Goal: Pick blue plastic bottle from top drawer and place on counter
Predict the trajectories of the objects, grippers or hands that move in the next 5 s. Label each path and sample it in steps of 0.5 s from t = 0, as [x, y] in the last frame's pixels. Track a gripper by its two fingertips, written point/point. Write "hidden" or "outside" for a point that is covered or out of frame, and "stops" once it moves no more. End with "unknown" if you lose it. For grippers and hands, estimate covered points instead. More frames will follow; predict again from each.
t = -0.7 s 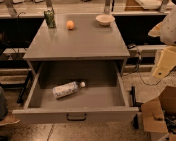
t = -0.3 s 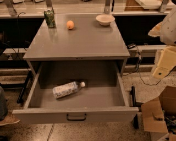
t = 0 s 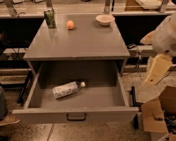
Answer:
clear plastic bottle with blue label: [68, 90] [68, 90] [68, 90] [68, 90] [68, 90] [68, 90] [68, 90] [68, 90] [68, 90] [68, 91] [72, 91]
robot gripper with yellow fingers: [145, 86]/[141, 42] [115, 92]/[113, 54] [104, 94]/[103, 58] [100, 96]/[99, 60] [88, 101]/[87, 68] [78, 99]/[79, 69] [70, 99]/[73, 71] [63, 100]/[67, 73] [62, 101]/[64, 77] [62, 101]/[64, 83] [67, 98]/[68, 86]

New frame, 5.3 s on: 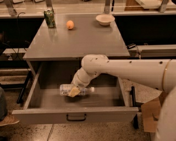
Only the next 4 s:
clear plastic bottle with blue label: [76, 90] [90, 74] [95, 69] [90, 57] [81, 42] [73, 42] [71, 40] stops
robot gripper with yellow fingers: [70, 96]/[71, 85] [84, 81]/[85, 68] [89, 76]/[89, 62] [84, 64]/[83, 51] [77, 49]/[75, 36] [70, 48]/[67, 35] [67, 46]/[65, 34] [67, 46]/[65, 31] [70, 49]/[66, 26]

